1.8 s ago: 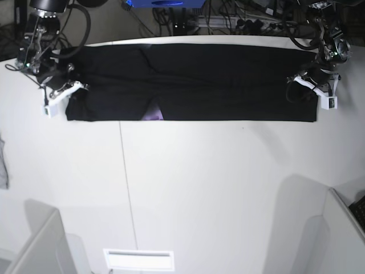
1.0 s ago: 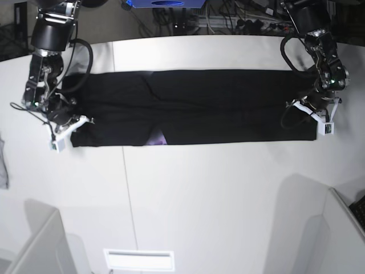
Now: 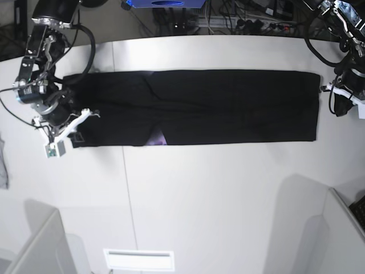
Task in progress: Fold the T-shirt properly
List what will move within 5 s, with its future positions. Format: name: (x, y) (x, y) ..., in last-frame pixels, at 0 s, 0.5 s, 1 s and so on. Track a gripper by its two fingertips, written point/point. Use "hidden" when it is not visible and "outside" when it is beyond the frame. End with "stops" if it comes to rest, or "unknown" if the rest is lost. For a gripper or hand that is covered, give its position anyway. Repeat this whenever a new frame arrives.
black T-shirt with sun print: (193, 107) (193, 107) (193, 107) (199, 107) (205, 107) (208, 107) (198, 107) (190, 108) (184, 108) (180, 108) (178, 108)
robot's left gripper: (337, 116)/(337, 116) (337, 105)/(312, 109) (321, 105)/(301, 109) (311, 108)/(309, 109) (323, 111)/(322, 111) (325, 116)/(323, 116) (295, 119)/(293, 118) (263, 117)/(261, 116) (238, 118)/(235, 116) (215, 111)/(213, 109) (211, 106)/(209, 104)
robot's right gripper: (83, 144)/(82, 144) (86, 138)/(86, 138) (87, 133)/(87, 133) (91, 129)/(91, 129) (94, 125)/(94, 125) stops

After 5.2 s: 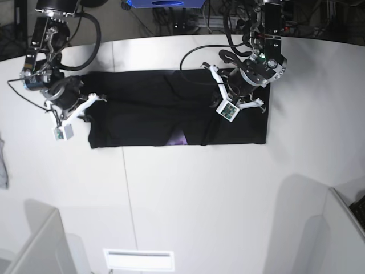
robot's left gripper: (211, 107)/(209, 106) (210, 110)/(208, 109) (210, 111)/(205, 108) (171, 104)/(156, 86) (265, 114)/(264, 113) (320, 96)/(320, 96) (318, 97)/(318, 97) (293, 102)/(293, 102) (268, 110)/(268, 110) (254, 110)/(254, 110) (244, 113)/(243, 113)
robot's right gripper: (94, 124)/(94, 124) (94, 124)/(94, 124) (94, 123)/(94, 123) (94, 123)/(94, 123) (110, 131)/(98, 128) (93, 133)/(78, 125) (108, 122)/(93, 118) (115, 116)/(108, 115) (108, 117)/(106, 117) (117, 127)/(115, 127) (126, 132)/(124, 133)

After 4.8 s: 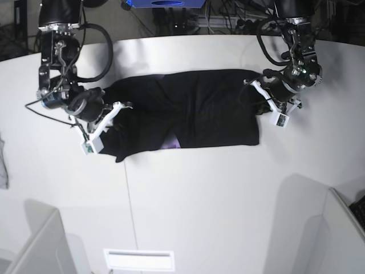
black T-shirt with sun print: (179, 111) (173, 115) (176, 116) (179, 117) (186, 118) (194, 118) (196, 117) (198, 116) (198, 115) (203, 113) (204, 112)
robot's left gripper: (254, 110)/(254, 110) (230, 116)/(230, 116) (228, 118)/(228, 118) (221, 116)/(220, 116) (220, 119)/(219, 119) (223, 118)/(223, 118) (235, 112)/(234, 112) (295, 105)/(295, 105) (307, 99)/(307, 99) stops
robot's right gripper: (125, 131)/(122, 131) (126, 134)/(124, 135) (136, 138)/(134, 138) (153, 139)/(150, 139) (175, 140)/(173, 140) (202, 135)/(199, 136) (200, 137)/(198, 138) (207, 128)/(205, 129) (227, 130)/(212, 132) (272, 107)/(258, 115) (245, 130)/(229, 139)

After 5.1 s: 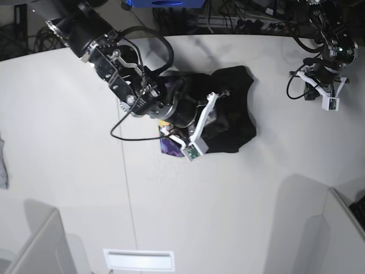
black T-shirt with sun print: (204, 112) (204, 112) (204, 112) (203, 113) (202, 115) (198, 112) (193, 104) (189, 100) (181, 101) (173, 104) (170, 106)
robot's left gripper: (305, 100)/(305, 100) (288, 106)/(287, 106) (267, 115)/(251, 115) (241, 118)/(225, 117) (229, 119)/(224, 119) (221, 118)/(218, 117) (213, 120)/(211, 117) (204, 117)/(203, 113) (186, 125)/(186, 121) (170, 126)/(170, 122) (170, 126)/(170, 122)
robot's right gripper: (229, 132)/(218, 137) (151, 141)/(151, 141) (147, 132)/(147, 132) (140, 125)/(140, 125) (140, 122)/(140, 122) (122, 113)/(122, 113) (99, 98)/(99, 98) (95, 90)/(95, 90) (95, 90)/(95, 90) (82, 84)/(82, 84) (82, 83)/(82, 83)

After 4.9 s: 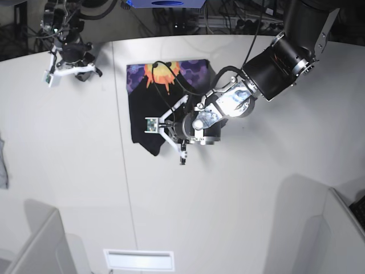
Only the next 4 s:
robot's left gripper: (170, 126)/(170, 122) (165, 146)/(166, 126) (161, 197)/(156, 166) (232, 149)/(224, 140) (246, 78)/(246, 78) outside outside outside (236, 1)/(235, 1)
robot's right gripper: (82, 82)/(82, 82) (83, 84)/(83, 84) (89, 84)/(89, 84) (90, 92)/(90, 92) (97, 65)/(97, 65) outside outside outside outside

